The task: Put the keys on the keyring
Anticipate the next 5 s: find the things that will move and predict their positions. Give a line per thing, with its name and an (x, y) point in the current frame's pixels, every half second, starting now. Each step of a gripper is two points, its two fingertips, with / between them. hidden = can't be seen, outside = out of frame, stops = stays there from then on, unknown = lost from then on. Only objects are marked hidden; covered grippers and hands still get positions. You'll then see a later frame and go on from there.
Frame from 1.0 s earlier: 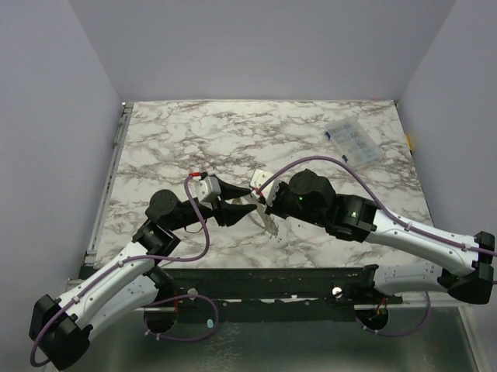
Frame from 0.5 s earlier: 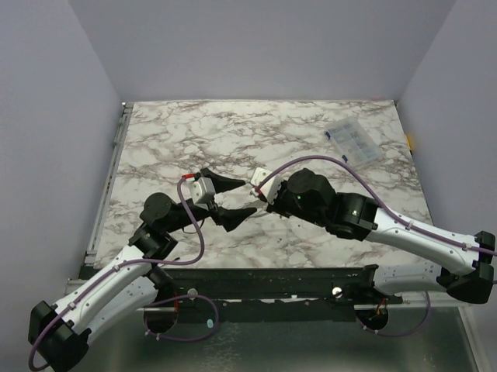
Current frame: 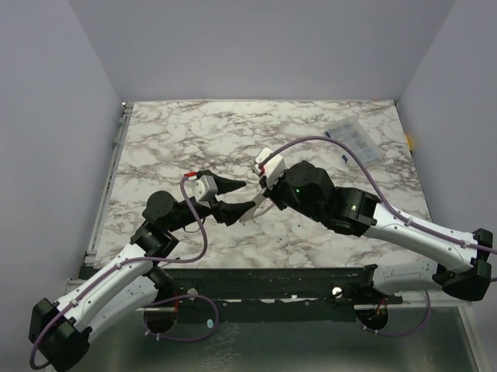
large flat metal keyring: (259, 207) (257, 193) (256, 186) (255, 187) (253, 190) (252, 192) (253, 195) (256, 182) (260, 153) hidden (254, 176)
key with green tag: hidden (262, 177) (259, 178) (253, 179) (247, 180) (241, 182) (242, 183) hidden hidden hidden hidden
key with yellow tag: hidden hidden hidden hidden hidden (259, 215) (261, 215) (266, 195) (272, 157) hidden (270, 188)
robot's left gripper: (246, 183)/(255, 201) (247, 184)/(256, 201) (247, 181)/(257, 201) (245, 177)/(257, 197) (244, 176)/(254, 190) (246, 181)/(246, 181) (247, 184)/(247, 184) (249, 179)/(250, 179) (255, 154)/(255, 154) (250, 180)/(251, 180) (246, 202)/(247, 203)
robot's right gripper: (263, 183)/(263, 183) (263, 169)/(263, 169) (261, 162)/(261, 162) (255, 166)/(255, 166) (248, 171)/(248, 171) (242, 175)/(242, 175) (243, 173)/(264, 168) (278, 176)/(301, 172) (286, 180)/(309, 175) (294, 186)/(317, 181) (290, 186)/(313, 180)

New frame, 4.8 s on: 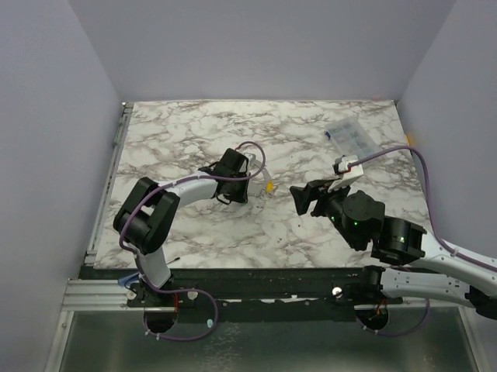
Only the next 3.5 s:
robot's left gripper: (247, 200)/(247, 201) (236, 203)/(250, 207) (207, 177)/(233, 182) (172, 167)/(202, 167) (173, 169)/(203, 169) (175, 170)/(205, 171) stops
robot's right gripper: (292, 186)/(315, 180) (289, 186)/(313, 180) (284, 184)/(314, 176) (273, 181)/(304, 178) (262, 187)/(290, 181) (286, 179)/(316, 174) (275, 188)/(300, 183) (265, 193)/(288, 185)

